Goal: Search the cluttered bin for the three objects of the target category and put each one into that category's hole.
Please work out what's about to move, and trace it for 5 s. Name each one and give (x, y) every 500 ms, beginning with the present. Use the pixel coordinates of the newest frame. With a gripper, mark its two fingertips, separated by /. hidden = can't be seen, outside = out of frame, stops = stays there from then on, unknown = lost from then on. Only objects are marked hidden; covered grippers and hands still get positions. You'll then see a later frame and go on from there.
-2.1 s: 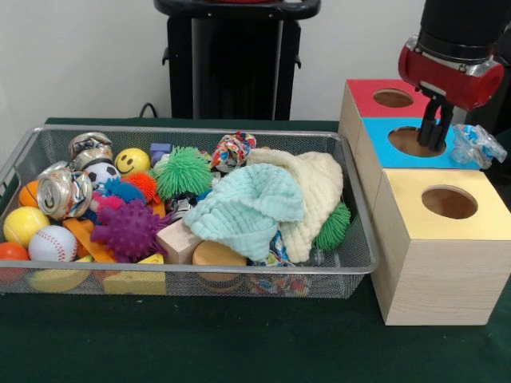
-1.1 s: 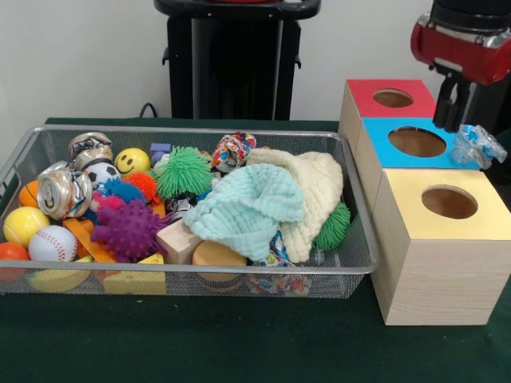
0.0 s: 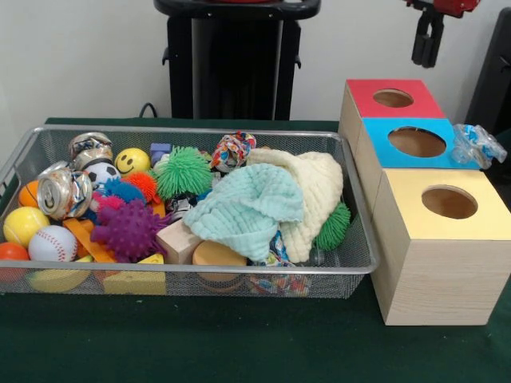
gripper: (412, 62)/(412, 62) (402, 75)/(402, 75) (419, 80)/(419, 80) (428, 77)/(428, 77) (425, 75)/(425, 75) (439, 78)/(439, 78) (447, 88)/(447, 88) (452, 97)/(452, 97) (472, 107)/(472, 107) (499, 119)/(499, 119) outside

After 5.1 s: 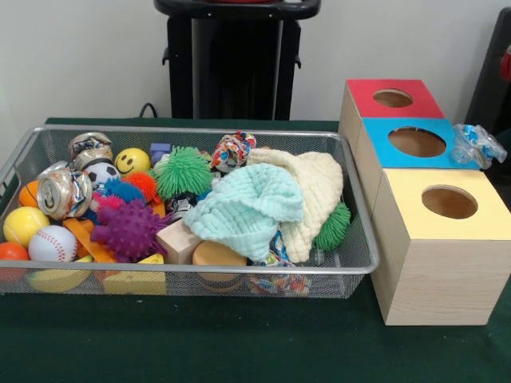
crushed clear plastic bottle: (477, 146) (477, 146) (477, 146) (477, 146) (477, 146) (482, 152) (499, 183) hidden hidden hidden hidden
gripper: outside outside (495, 154)/(495, 154) (474, 165)/(474, 165) (472, 169)/(472, 169) (458, 166)/(458, 166) (454, 136)/(454, 136) (455, 88)/(455, 88) (455, 86)/(455, 86) (423, 107)/(423, 107) (312, 146)/(312, 146)

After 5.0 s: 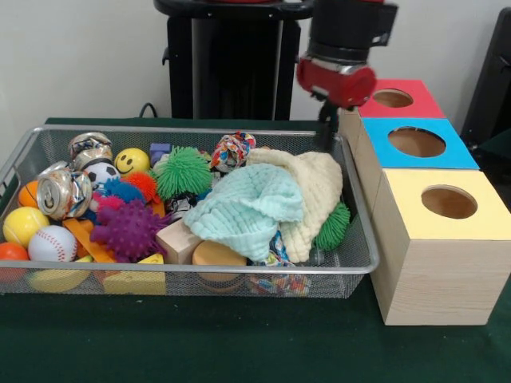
gripper: (314, 146)/(314, 146) (260, 160)/(260, 160) (265, 163)/(265, 163) (268, 164)/(268, 164) (272, 167)/(272, 167) (273, 167)/(273, 167) (273, 166)/(273, 166) (275, 158)/(275, 158) (281, 168)/(281, 168) (280, 200)/(280, 200) (275, 224)/(275, 224)

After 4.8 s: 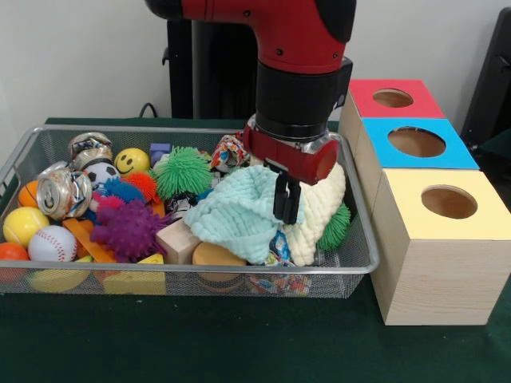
gripper: (277, 218)/(277, 218) (276, 231)/(276, 231) (293, 241)/(267, 227) (310, 243)/(283, 229) (314, 243)/(288, 229) (322, 242)/(295, 229) (328, 242)/(301, 229) (328, 243)/(301, 231) (327, 247)/(300, 235) (322, 267)/(296, 254) (321, 276)/(296, 263)

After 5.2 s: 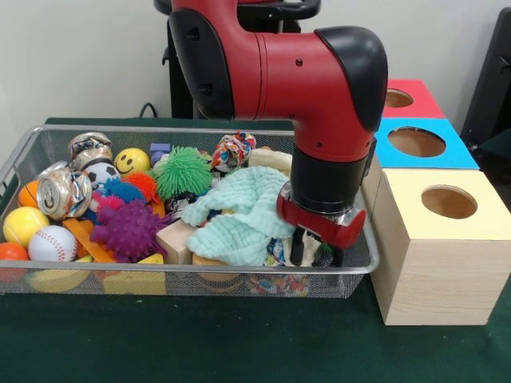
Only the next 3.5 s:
gripper: (320, 278)/(294, 264) (317, 278)/(291, 264) (301, 266)/(275, 252) (278, 248)/(253, 234) (276, 243)/(250, 229) stops

